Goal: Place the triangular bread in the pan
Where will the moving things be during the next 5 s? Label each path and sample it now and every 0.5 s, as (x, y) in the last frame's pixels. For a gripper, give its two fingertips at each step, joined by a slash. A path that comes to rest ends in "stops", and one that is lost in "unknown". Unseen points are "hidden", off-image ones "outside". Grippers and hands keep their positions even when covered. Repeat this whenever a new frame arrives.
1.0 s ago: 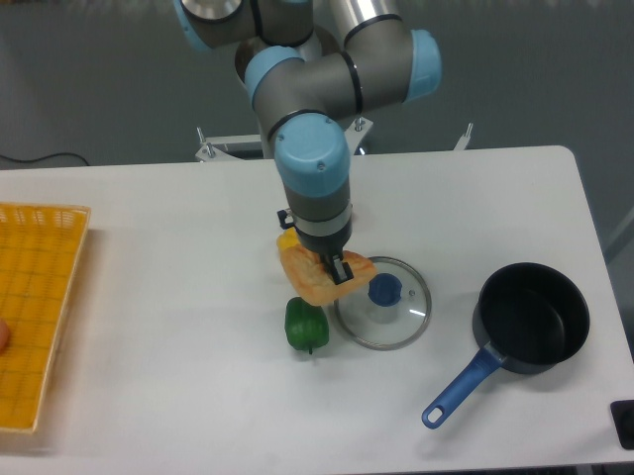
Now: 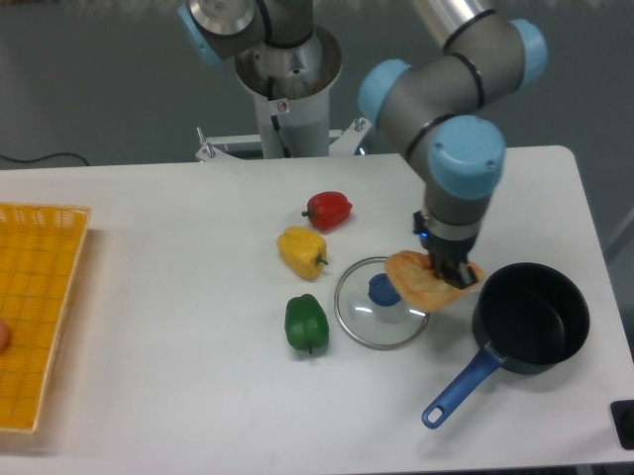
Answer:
triangular bread: (430, 280) (458, 289) (474, 298) (491, 304) (512, 306) (522, 310) (521, 316) (521, 322) (525, 331) stops
gripper: (436, 270)/(436, 270) (469, 279)/(469, 279) (488, 290)/(488, 290) (504, 293)/(504, 293) (530, 293)/(530, 293) (544, 300)/(544, 300) (543, 309)/(543, 309) (542, 316)/(530, 304) (557, 329)/(520, 289) (537, 314)/(498, 272) (485, 281)/(451, 237)

